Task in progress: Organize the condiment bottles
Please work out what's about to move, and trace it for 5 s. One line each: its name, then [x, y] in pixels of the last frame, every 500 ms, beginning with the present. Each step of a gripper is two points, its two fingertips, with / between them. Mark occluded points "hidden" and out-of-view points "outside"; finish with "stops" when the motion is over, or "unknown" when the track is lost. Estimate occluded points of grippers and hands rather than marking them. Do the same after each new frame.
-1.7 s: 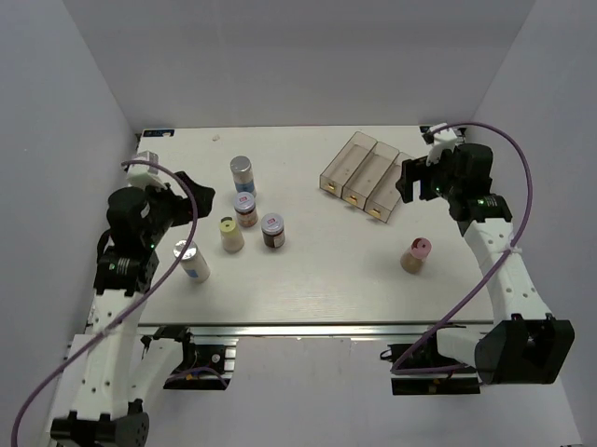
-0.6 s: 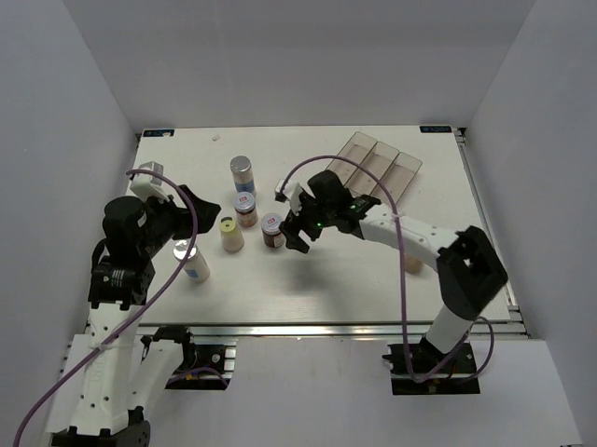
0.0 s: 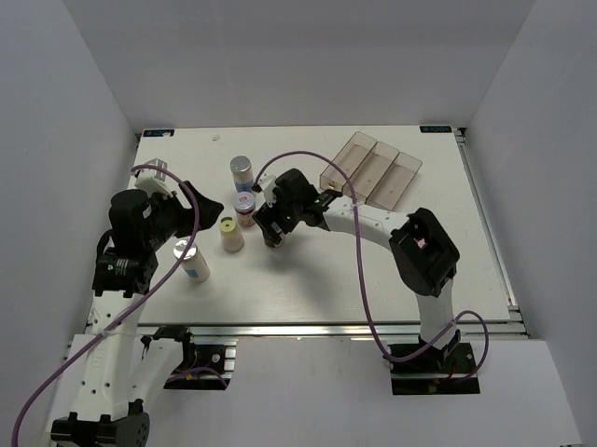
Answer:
dark sauce jar with white lid: [272, 230] [288, 215] [303, 201] [334, 155] [351, 143] [351, 149] stops
robot's left gripper: [198, 211]/[222, 205] [200, 211]/[224, 204] [205, 207]/[228, 200] [208, 206]/[230, 200] [209, 209]/[231, 202] [211, 212]/[234, 203] [223, 208]/[248, 200] [223, 193]/[249, 190] [228, 208]/[255, 208] [232, 209]/[257, 210] [236, 206]/[257, 208]
robot's right gripper: [265, 236]/[281, 216] [264, 229]/[276, 214] [293, 201]/[307, 188] [327, 137]/[345, 128] [344, 142]/[362, 135] [343, 143]/[361, 136] [343, 140]/[365, 131] [355, 140]/[373, 126] [351, 185]/[366, 170] [351, 188]/[367, 174] [353, 194]/[368, 181]

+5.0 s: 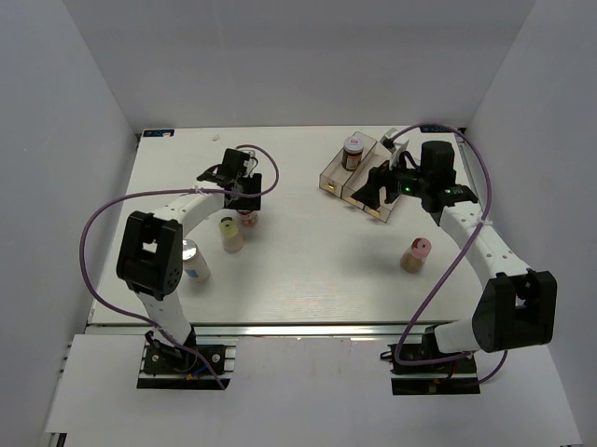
light brown sauce jar with white lid: [246, 210] [274, 205] [312, 165] [330, 153] [337, 162] [339, 171] stops
pink-capped spice bottle: [416, 255] [416, 255] [416, 255] [416, 255] [416, 255] [416, 255] [416, 255] [416, 257] [416, 258] [416, 256] [404, 225]
robot's left gripper: [236, 206]/[257, 208] [254, 214]/[275, 218] [298, 152]/[320, 155] [319, 154]/[339, 155] [327, 160]/[346, 161] [328, 163]/[352, 166] [332, 136]/[347, 138] [266, 148]/[298, 150] [232, 185]/[265, 183] [220, 198]/[253, 194] [217, 201]/[251, 197]
robot's right gripper: [353, 194]/[369, 181] [353, 197]/[369, 183] [372, 188]/[372, 188] [381, 194]/[381, 194] [382, 198]/[382, 198] [382, 198]/[382, 198] [377, 209]/[393, 200] [392, 234]/[420, 225] [403, 256]/[429, 247] [410, 251]/[426, 245] [398, 214]/[413, 207]

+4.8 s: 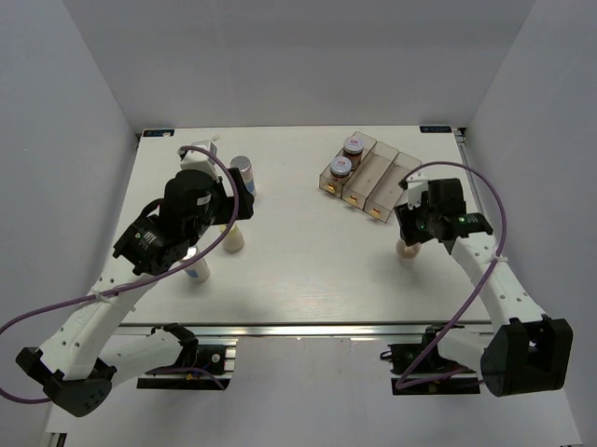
pink-capped spice bottle: [411, 242] [389, 187] [376, 152] [378, 154] [377, 160] stops
yellow-capped spice bottle: [230, 234] [230, 234] [230, 234] [230, 234] [230, 234] [230, 234] [230, 234] [235, 231] [274, 207] [344, 171] [365, 169]
robot's left gripper: [218, 200]/[251, 196] [215, 203]/[249, 199] [214, 206]/[247, 200] [217, 210]/[251, 205] [224, 213]/[258, 212] [222, 225]/[254, 224] [216, 228]/[246, 225] [225, 230]/[242, 228] [263, 198]/[281, 198] [339, 158]/[354, 160] [356, 163]/[370, 167]
robot's right gripper: [403, 235]/[418, 228] [381, 165]/[396, 159] [372, 142]/[386, 138] [373, 153]/[386, 148] [370, 151]/[393, 144] [404, 148]/[409, 146] [392, 175]/[400, 172] [393, 180]/[400, 177] [392, 187]/[406, 181] [405, 184]/[405, 184] [404, 191]/[404, 191]

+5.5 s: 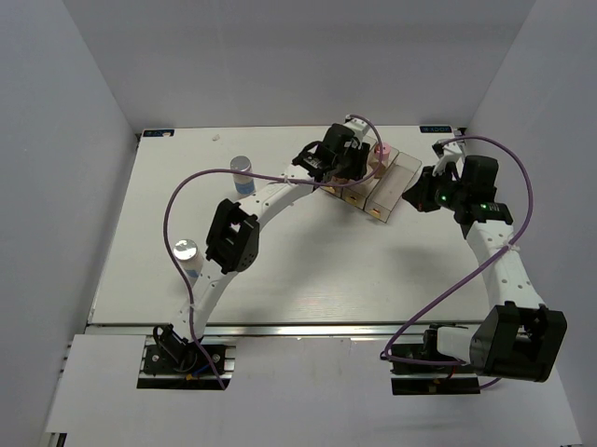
yellow-capped spice bottle: [360, 171] [360, 177] [359, 183] stops
white shaker with silver lid and blue label: [191, 261] [191, 261] [191, 261] [191, 261] [191, 261] [191, 261] [191, 261] [195, 258] [223, 248] [326, 192] [420, 174]
robot's left gripper: [351, 166]/[365, 171] [354, 172]/[368, 178] [351, 175]/[374, 185] [359, 144]/[359, 144] [215, 146]/[250, 139] [175, 168]/[210, 158] [171, 176]/[206, 166] [172, 178]/[208, 168] [174, 177]/[210, 168] [203, 185]/[238, 178] [223, 203]/[255, 196]
robot's right gripper: [404, 194]/[404, 194] [402, 198]/[403, 198] [401, 200]/[404, 199] [388, 203]/[389, 203] [292, 272]/[291, 242] [215, 276]/[221, 247] [183, 266]/[192, 238] [178, 261]/[186, 239] [207, 254]/[212, 234] [322, 181]/[333, 163] [414, 159]/[433, 155]

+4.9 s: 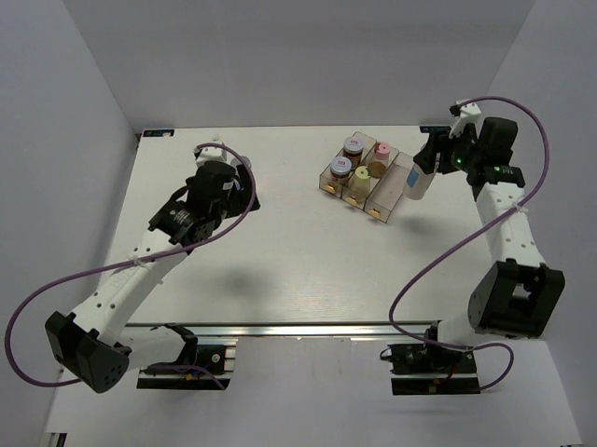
white shaker with silver lid and blue label: [421, 175] [413, 165] [410, 157] [409, 160] stops
white shaker with silver lid and blue label: [243, 178] [243, 178] [243, 178] [243, 178] hidden [243, 178] [243, 178] [243, 178] [313, 158] [381, 163] [394, 174]
robot's left gripper: [221, 202]/[253, 195] [222, 209]/[254, 202] [222, 213]/[254, 206] [222, 217]/[254, 211] [226, 206]/[257, 202] [225, 186]/[255, 182] [224, 176]/[252, 173] [232, 173]/[252, 170] [293, 148]/[314, 148] [370, 151]/[387, 155] [383, 157]/[401, 164]
robot's right gripper: [414, 157]/[433, 153] [409, 148]/[427, 145] [409, 140]/[427, 137] [406, 143]/[423, 140] [402, 147]/[423, 141] [426, 130]/[445, 121] [418, 147]/[438, 138] [416, 154]/[435, 145] [430, 155]/[430, 155] [443, 152]/[443, 152] [441, 163]/[441, 163]

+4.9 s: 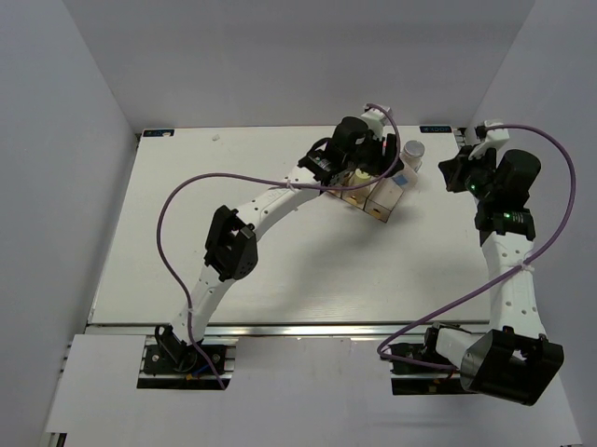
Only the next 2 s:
white shaker with silver lid and blue label: [396, 173] [384, 183] [382, 188] [385, 192] [389, 194]
robot's left gripper: [384, 158]/[402, 165] [375, 171]/[392, 178] [372, 176]/[389, 184] [371, 175]/[394, 185] [374, 160]/[400, 171]
robot's right gripper: [441, 163]/[441, 163] [440, 167]/[440, 167] [438, 170]/[438, 170] [437, 173]/[437, 173] [418, 179]/[443, 173]

